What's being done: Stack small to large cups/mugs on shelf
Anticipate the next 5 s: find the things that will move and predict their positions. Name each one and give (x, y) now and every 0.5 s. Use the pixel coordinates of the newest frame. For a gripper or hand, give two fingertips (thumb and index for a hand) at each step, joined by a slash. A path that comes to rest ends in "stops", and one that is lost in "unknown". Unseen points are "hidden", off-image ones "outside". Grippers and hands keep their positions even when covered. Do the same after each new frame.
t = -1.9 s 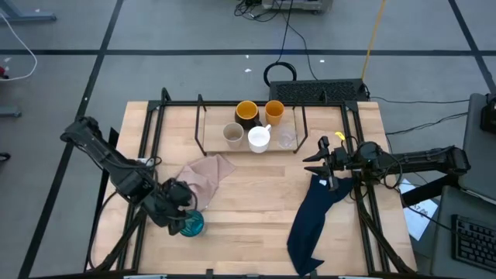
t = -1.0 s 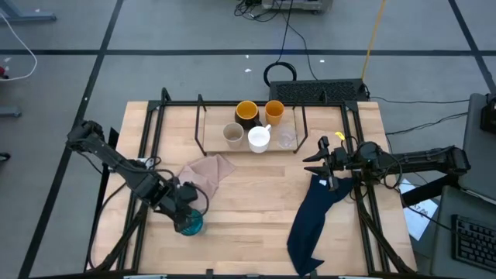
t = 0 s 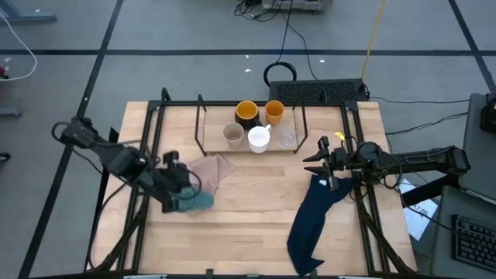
teal plastic cup: (194, 199) (201, 133) (210, 98) (212, 93) (212, 100) (213, 108) (214, 112) stops
robot's left gripper: (191, 185)/(191, 185) (194, 119)/(194, 119) (206, 77)/(207, 78) (209, 80)/(209, 81) (213, 85)/(213, 85) (213, 97)/(213, 97) (217, 101)/(217, 101) (216, 101)/(216, 101) (217, 102)/(216, 103) (217, 101)/(217, 103) (217, 98)/(217, 105)

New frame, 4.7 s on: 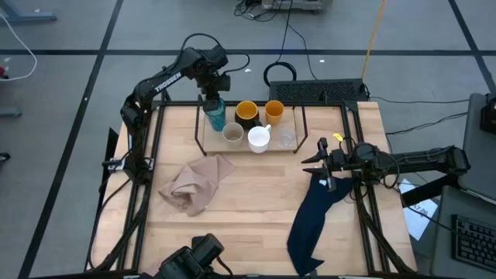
robot's left gripper: (217, 100)/(217, 104) (220, 93)/(220, 101) (218, 82)/(219, 93) (209, 135)/(206, 147) (206, 165)/(205, 176) (198, 164)/(198, 175) (197, 160)/(198, 171) (197, 160)/(198, 171) (198, 161)/(199, 172) (198, 160)/(199, 171) (205, 167)/(206, 178)
robot's right gripper: (303, 168)/(302, 162) (303, 168)/(302, 162) (303, 168)/(302, 162) (304, 166)/(304, 160) (317, 171)/(315, 165) (319, 170)/(318, 164) (316, 183)/(314, 177) (308, 168)/(307, 162) (307, 164)/(306, 159) stops

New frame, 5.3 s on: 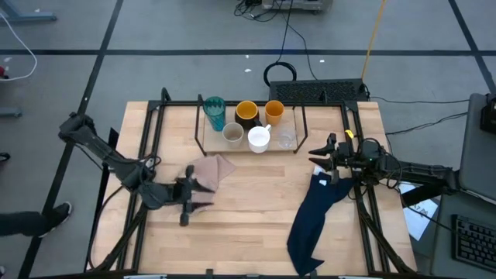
person's hand: outside outside (22, 121)/(28, 133) (81, 60)/(89, 70) (104, 27)/(109, 39) (133, 16)/(135, 27) (167, 10)/(166, 18) (193, 5)/(191, 11) outside outside (341, 1)/(335, 4)
robot's left gripper: (215, 191)/(215, 202) (198, 165)/(197, 175) (191, 160)/(190, 170) (196, 157)/(196, 166) (197, 155)/(198, 164) (197, 155)/(198, 163) (197, 154)/(198, 163) (197, 154)/(198, 162) (197, 154)/(198, 162) (197, 155)/(198, 163) (197, 159)/(197, 168)
robot's right gripper: (307, 160)/(307, 155) (307, 160)/(307, 155) (308, 158)/(308, 153) (308, 158)/(308, 153) (308, 158)/(308, 153) (308, 162)/(308, 157) (307, 164)/(307, 159) (308, 174)/(307, 168) (310, 171)/(309, 165) (311, 166)/(311, 160) (310, 167)/(310, 161)

